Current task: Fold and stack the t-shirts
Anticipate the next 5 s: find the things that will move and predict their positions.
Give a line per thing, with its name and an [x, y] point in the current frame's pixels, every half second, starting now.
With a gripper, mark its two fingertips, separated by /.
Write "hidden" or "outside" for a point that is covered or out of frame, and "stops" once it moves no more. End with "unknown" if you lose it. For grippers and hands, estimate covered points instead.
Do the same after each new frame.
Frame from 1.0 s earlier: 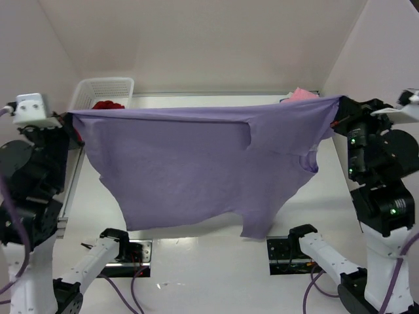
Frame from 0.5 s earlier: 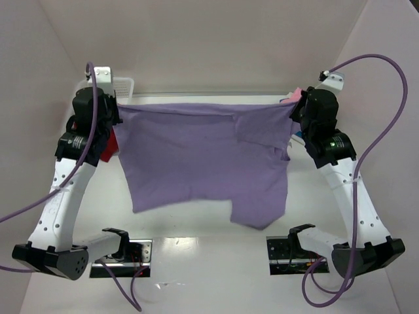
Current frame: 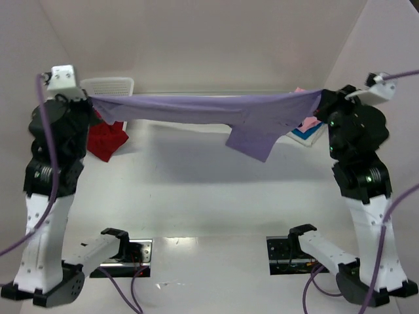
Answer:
purple t-shirt: [219, 116] [205, 158] [205, 180] [215, 156] [216, 157] [215, 152] stops
robot's left gripper: [87, 96]/[87, 96] [50, 122]/[50, 122] [107, 115]/[107, 115] [128, 117]/[128, 117] [135, 108]/[135, 108] [132, 97]/[132, 97] [135, 96]/[135, 96] [138, 93]/[138, 93] stops
robot's right gripper: [326, 90]/[326, 90] [363, 113]/[363, 113] [301, 113]/[301, 113] [288, 116]/[288, 116] [280, 117]/[280, 117] [287, 102]/[287, 102] [279, 98]/[279, 98] [275, 100]/[278, 101] [263, 106]/[273, 109] [258, 111]/[266, 113] [259, 119]/[267, 121]

